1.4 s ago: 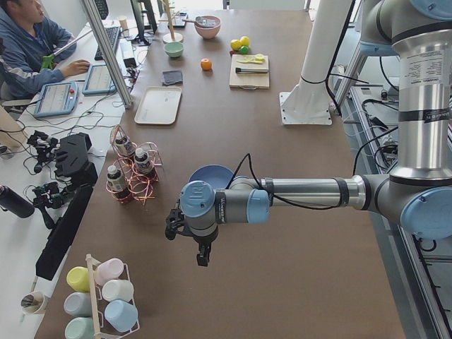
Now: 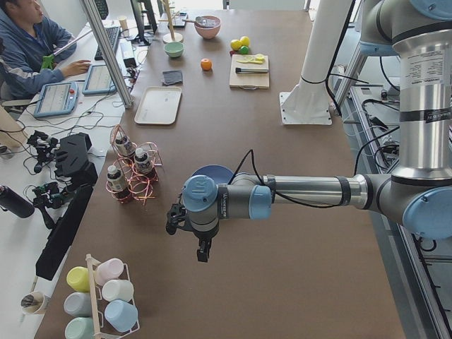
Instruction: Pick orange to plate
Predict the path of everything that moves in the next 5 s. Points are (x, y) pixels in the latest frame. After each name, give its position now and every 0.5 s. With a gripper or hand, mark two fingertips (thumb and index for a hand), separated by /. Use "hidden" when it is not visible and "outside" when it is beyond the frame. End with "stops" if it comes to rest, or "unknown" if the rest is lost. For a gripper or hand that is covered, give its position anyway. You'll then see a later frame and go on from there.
blue plate: (213, 186) (213, 186) (213, 186) (213, 186) (213, 186) (213, 186) (213, 186) (213, 186) (215, 182) (214, 167) (210, 127)
robot's left gripper: (206, 256)/(211, 230) (201, 251)/(207, 225) (192, 244)/(201, 219) (181, 229)/(191, 205) (184, 221)/(192, 199) (193, 225)/(199, 204) (201, 221)/(206, 202) (204, 218)/(210, 201) (205, 211)/(208, 202) (205, 188)/(205, 188) (201, 143)/(201, 143)
robot's right gripper: (226, 3)/outside (226, 2)/outside (226, 3)/outside (221, 1)/outside (216, 12)/(216, 6) (213, 28)/(213, 21) (213, 31)/(213, 25) stops

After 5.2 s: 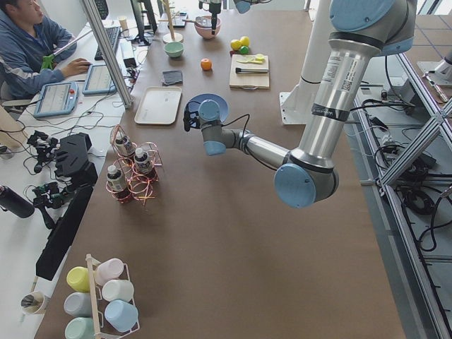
blue plate: (208, 110) (212, 108) (217, 105) stops
robot's left gripper: (204, 131)/(204, 130) (210, 116)/(210, 116) (218, 117)/(218, 116) (212, 124)/(212, 111) (194, 148)/(198, 131) (177, 205)/(186, 185) (205, 260)/(212, 234) (218, 265)/(223, 238) (213, 262)/(220, 235) stops
robot's right gripper: (211, 32)/(211, 26) (211, 33)/(211, 26) (211, 33)/(211, 26) (211, 33)/(210, 27) (209, 35)/(208, 29) (210, 36)/(209, 30) (212, 42)/(211, 35) (210, 49)/(208, 41) (208, 55)/(207, 48) (203, 63)/(203, 56) (205, 67)/(205, 59)

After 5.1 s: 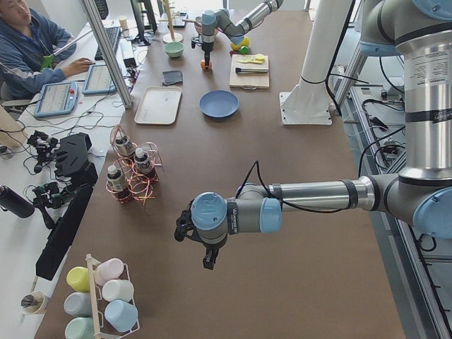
orange: (206, 64) (206, 65) (205, 65) (205, 70) (208, 81) (214, 91) (221, 101) stops
human hand on the right: (88, 61)/(95, 63) (88, 61)/(95, 63) (88, 61)/(95, 63) (88, 61)/(95, 63) (87, 60)/(94, 62) (85, 60)/(92, 61) (82, 59)/(89, 60) (83, 59)/(90, 60) (85, 59)/(92, 61) (87, 60)/(95, 62) (74, 61)/(80, 63)
human hand on the left: outside outside outside (19, 26)/(16, 18) (22, 30)/(19, 23) (31, 38)/(32, 36) (41, 46)/(45, 49) outside outside outside outside
robot's left gripper: (213, 261)/(220, 235) (213, 261)/(220, 235) (213, 262)/(220, 236) (213, 262)/(220, 236) (213, 262)/(220, 236) (213, 262)/(220, 236) (213, 262)/(220, 236) (213, 263)/(221, 236) (215, 269)/(222, 242) (217, 271)/(222, 243) (210, 261)/(217, 234)
robot's right gripper: (205, 67)/(205, 59) (206, 68)/(205, 60) (205, 69)/(205, 62) (202, 71)/(204, 65) (208, 88)/(212, 81) (217, 104)/(221, 96) (219, 107)/(223, 99) (213, 103)/(217, 93) (197, 78)/(201, 69) (193, 43)/(193, 35) (205, 17)/(203, 10)

